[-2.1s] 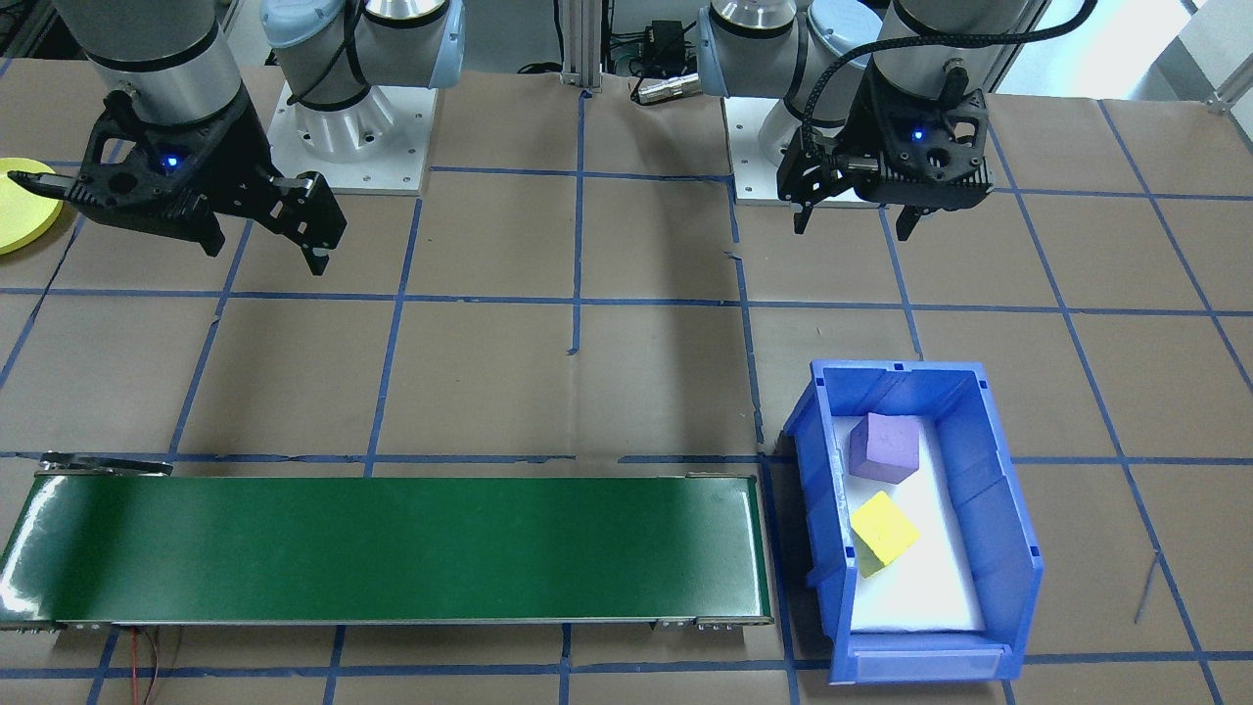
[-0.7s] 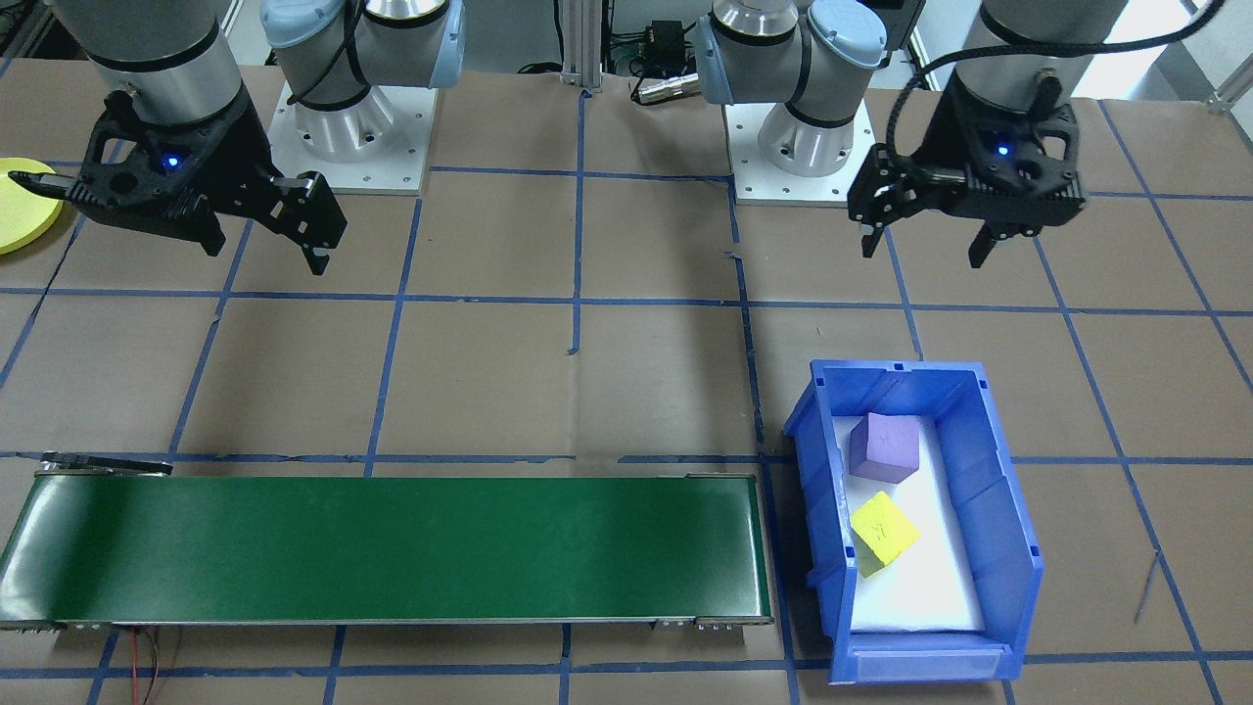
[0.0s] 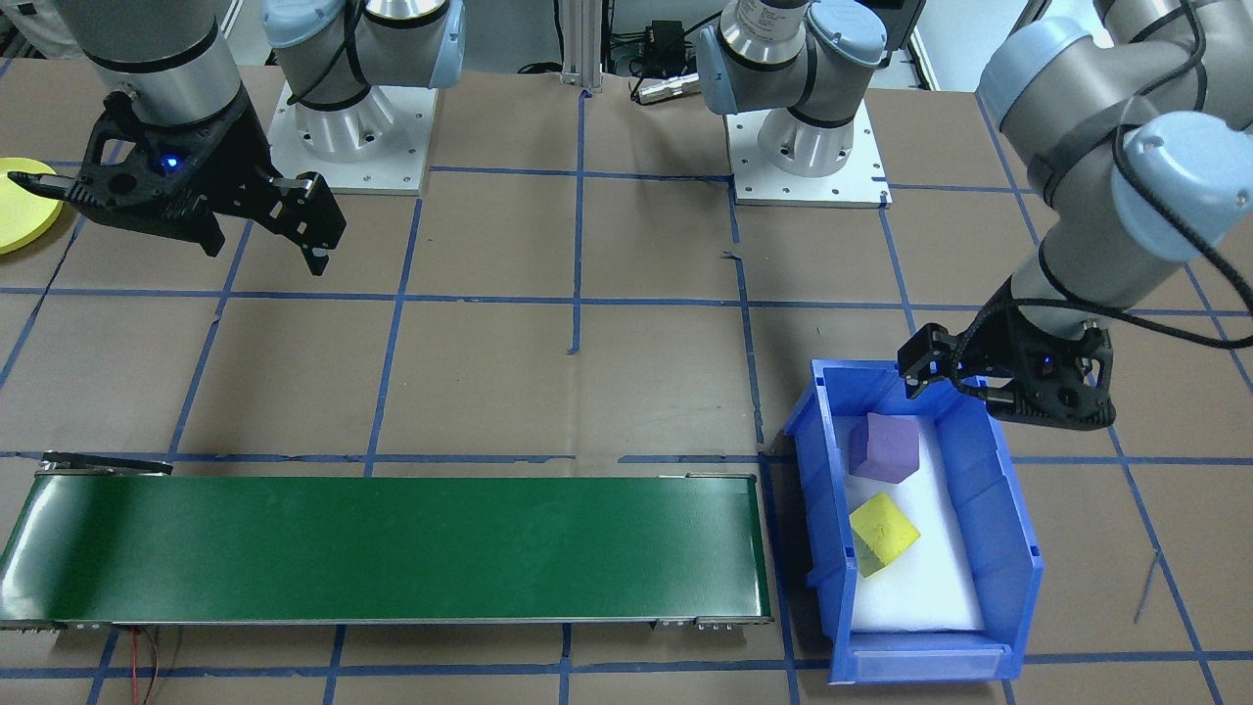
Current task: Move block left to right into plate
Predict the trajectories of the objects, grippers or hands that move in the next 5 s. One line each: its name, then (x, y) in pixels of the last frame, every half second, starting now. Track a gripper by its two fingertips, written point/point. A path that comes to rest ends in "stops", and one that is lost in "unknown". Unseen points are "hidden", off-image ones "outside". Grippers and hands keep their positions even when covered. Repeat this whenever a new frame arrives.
purple block: (883, 446) (883, 446) (883, 446) (883, 446) (919, 439) (951, 433) (844, 485) (746, 531) (713, 535) (680, 539) (649, 541)
right gripper: (910, 392)/(1000, 415) (883, 414)/(959, 442) (857, 435)/(920, 466) (850, 442)/(916, 470) (882, 431)/(960, 443) (910, 421)/(1000, 419) (808, 472)/(889, 475) (723, 517)/(799, 525) (779, 517)/(867, 524) (835, 517)/(936, 523) (881, 528)/(998, 535)

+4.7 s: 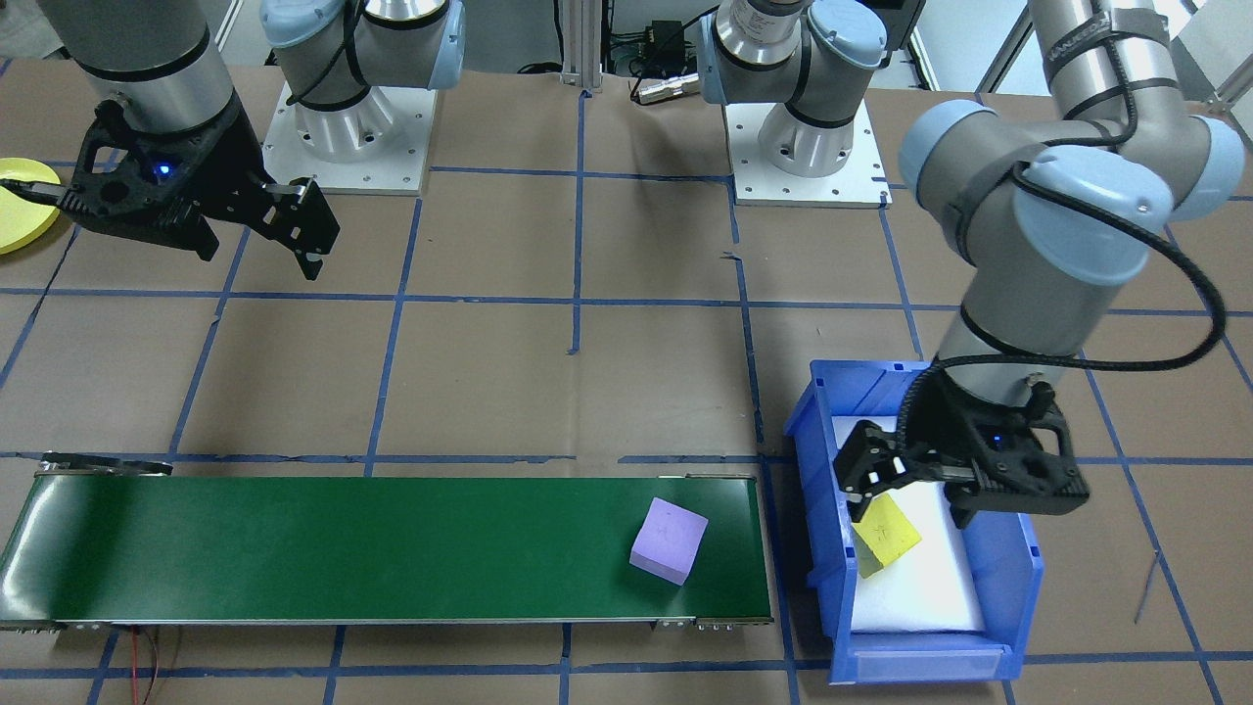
purple block: (668, 541) (637, 541) (607, 541) (576, 541) (544, 541) (513, 541) (481, 542) (450, 542) (418, 542) (386, 542) (354, 542)
yellow block: (883, 533) (883, 533) (883, 533) (883, 533) (883, 533) (883, 533) (883, 533) (883, 533) (881, 521) (879, 508) (855, 507)
left gripper: (206, 257)/(311, 276) (190, 268)/(298, 288) (175, 280)/(285, 299) (119, 334)/(248, 346) (52, 398)/(205, 402) (5, 445)/(175, 443) (3, 453)/(171, 452) (0, 461)/(167, 461) (0, 483)/(160, 479) (0, 509)/(153, 500) (9, 530)/(160, 514)
right gripper: (856, 517)/(961, 523) (896, 534)/(1019, 542) (935, 551)/(1077, 560) (924, 562)/(1071, 574) (900, 573)/(1049, 587) (881, 577)/(1028, 595) (874, 570)/(1009, 595) (866, 563)/(990, 595) (866, 544)/(968, 560) (867, 523)/(946, 517) (843, 516)/(909, 499)

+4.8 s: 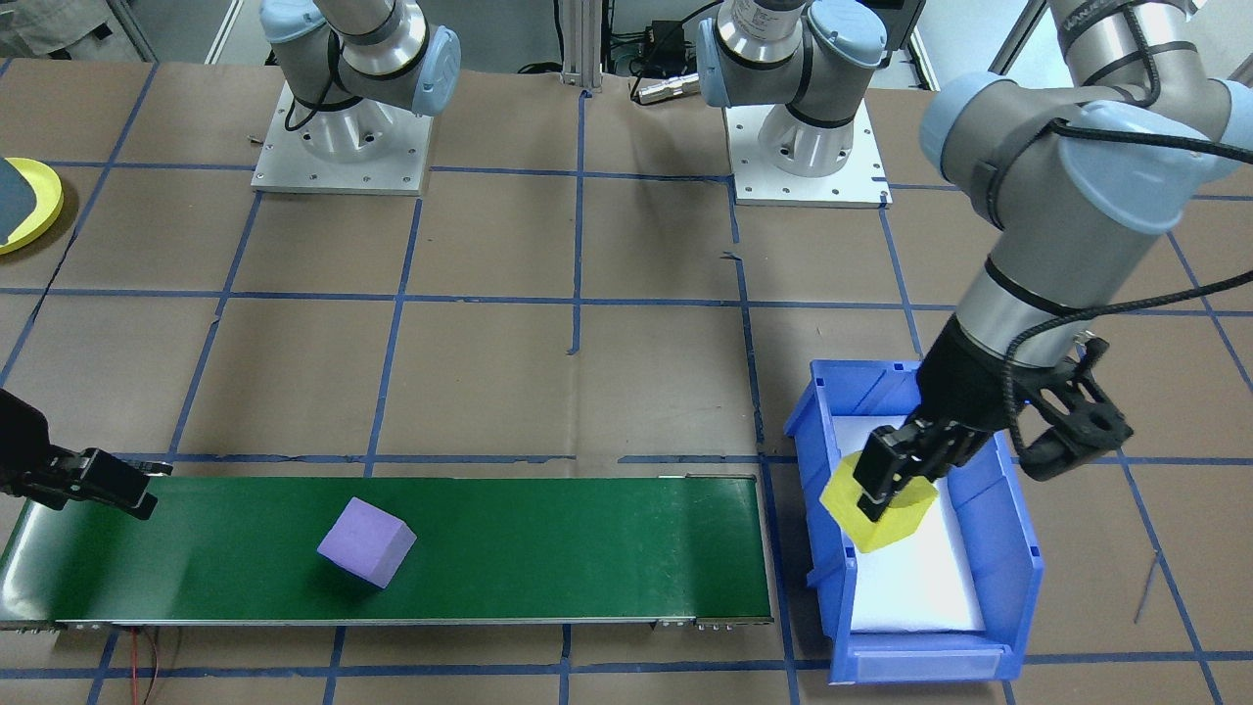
purple block: (366, 542) (332, 542) (298, 542) (266, 543) (236, 544) (207, 544) (180, 543) hidden hidden hidden hidden
yellow block: (877, 499) (816, 521) (756, 542) (709, 552) (676, 551) (645, 550) (615, 550) (584, 550) (553, 550) (522, 550) (492, 550)
left gripper: (0, 525)/(149, 513) (25, 540)/(181, 516) (51, 555)/(213, 519) (75, 569)/(236, 527) (98, 584)/(251, 538) (106, 592)/(250, 545) (84, 586)/(219, 541) outside outside outside outside
right gripper: (867, 509)/(932, 490) (799, 530)/(869, 516) (730, 550)/(806, 542) (727, 510)/(810, 506) (783, 414)/(878, 414) (830, 329)/(931, 331) (854, 268)/(954, 270) (867, 261)/(968, 261) (880, 257)/(981, 256) stops

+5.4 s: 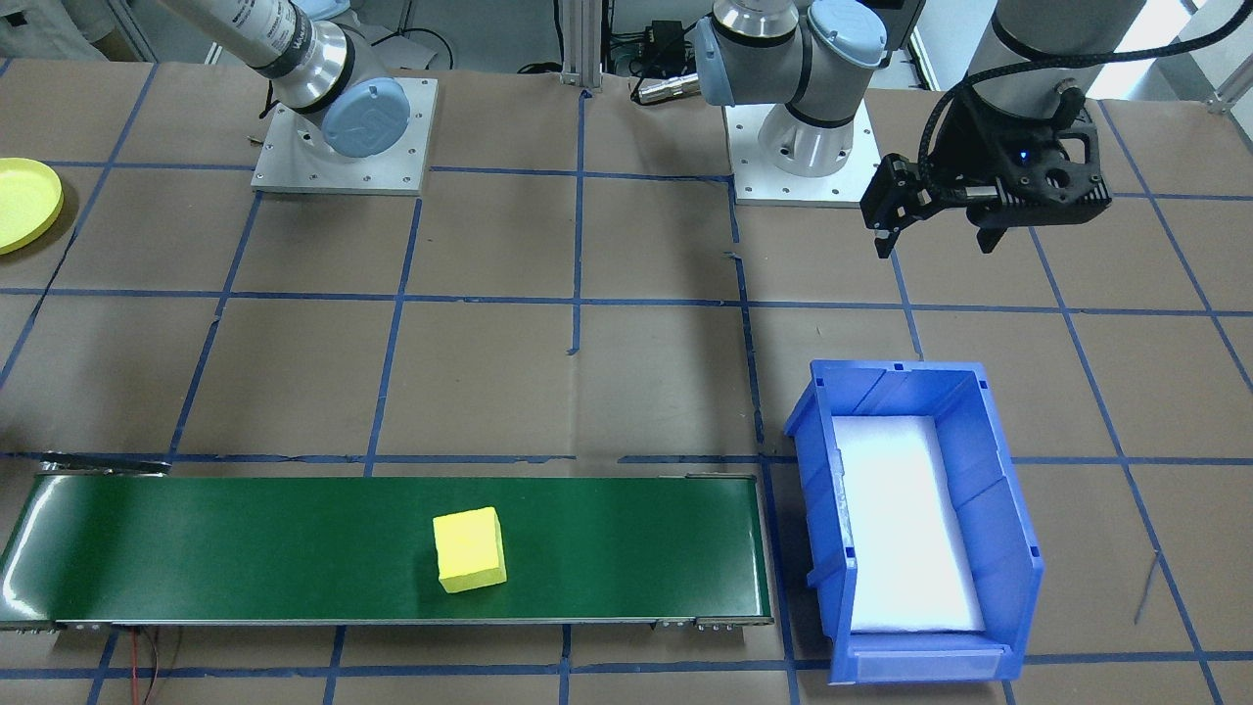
yellow block: (470, 550) (438, 550) (406, 550) (373, 550) (341, 550) (310, 550) (282, 550) (253, 550) (216, 550) (168, 548) hidden
left gripper: outside outside outside outside (109, 544)/(256, 515) (155, 559)/(291, 523) (163, 566)/(288, 529) (171, 574)/(286, 536) (158, 581)/(265, 542) (106, 584)/(210, 544) outside
right gripper: (883, 255)/(985, 251) (840, 251)/(942, 253) (811, 249)/(913, 255) (808, 250)/(910, 256) (811, 251)/(913, 257) stops

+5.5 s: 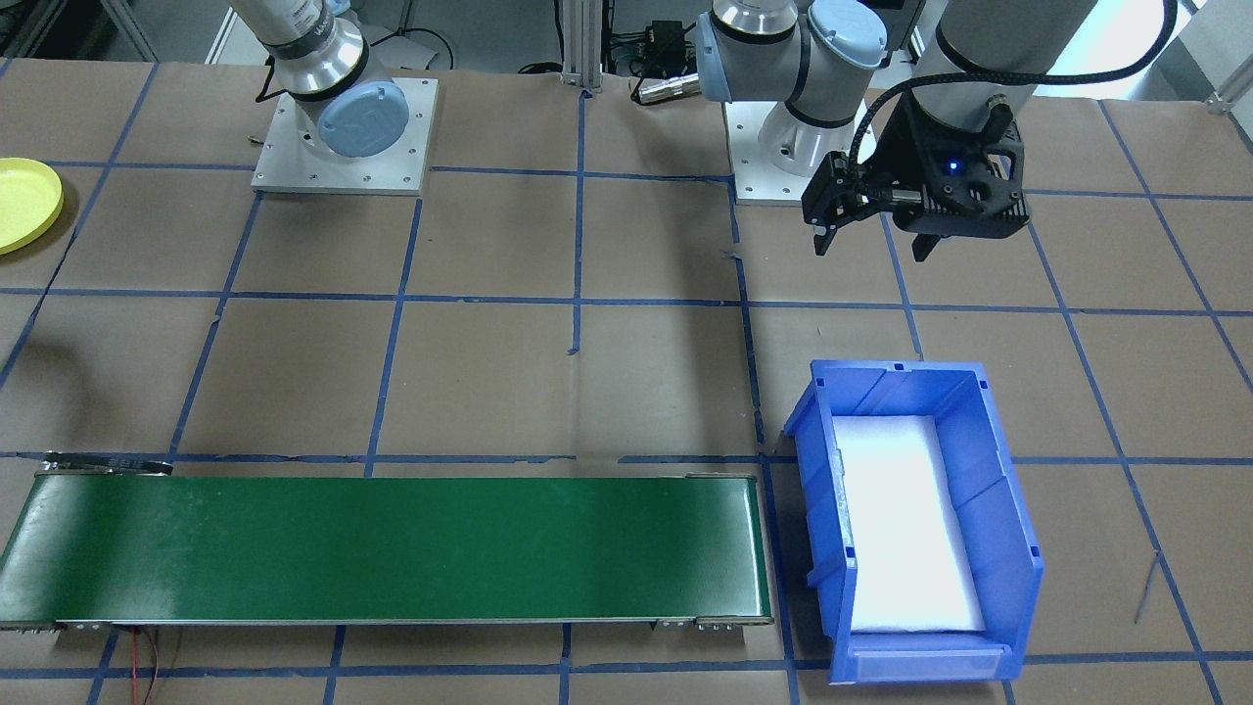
left gripper: outside outside outside outside outside outside (0, 141)/(96, 161) (202, 151)/(313, 157) (278, 206)/(392, 209) (283, 220)/(394, 226) (271, 216)/(379, 227)

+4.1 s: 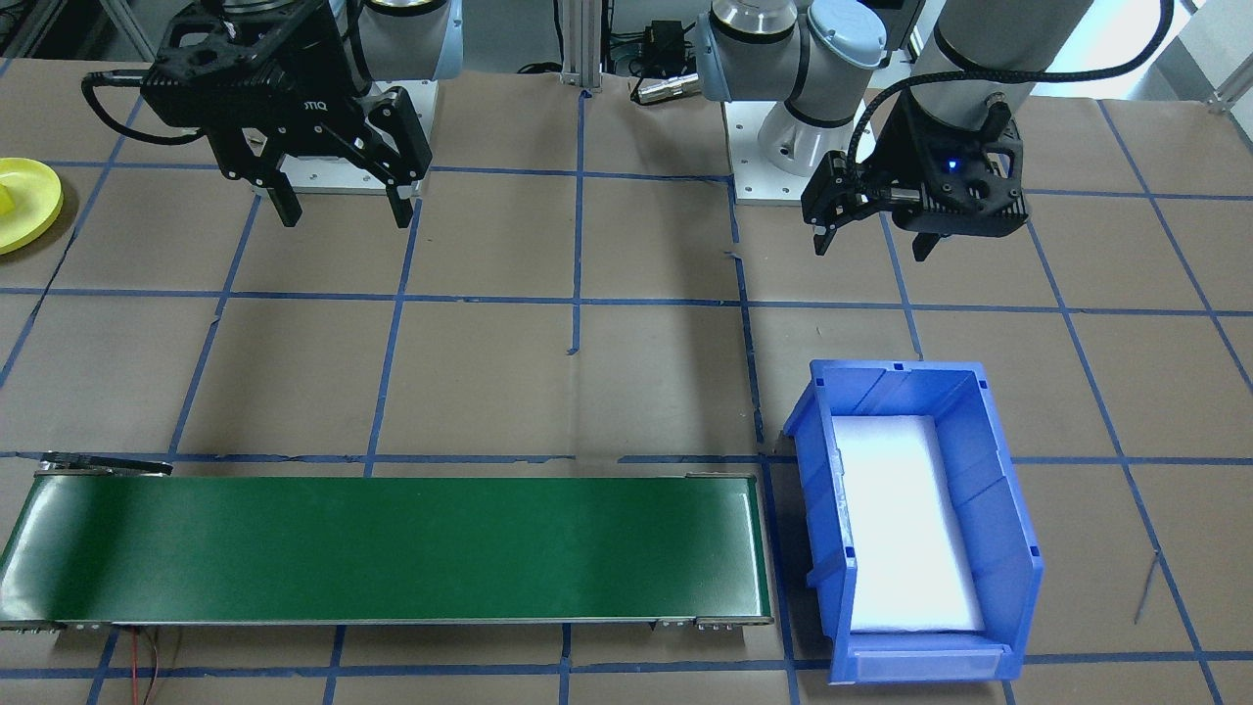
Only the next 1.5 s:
left gripper: (292, 223)/(405, 225) (280, 219)/(390, 226) (267, 216)/(375, 228) (253, 219)/(359, 233)

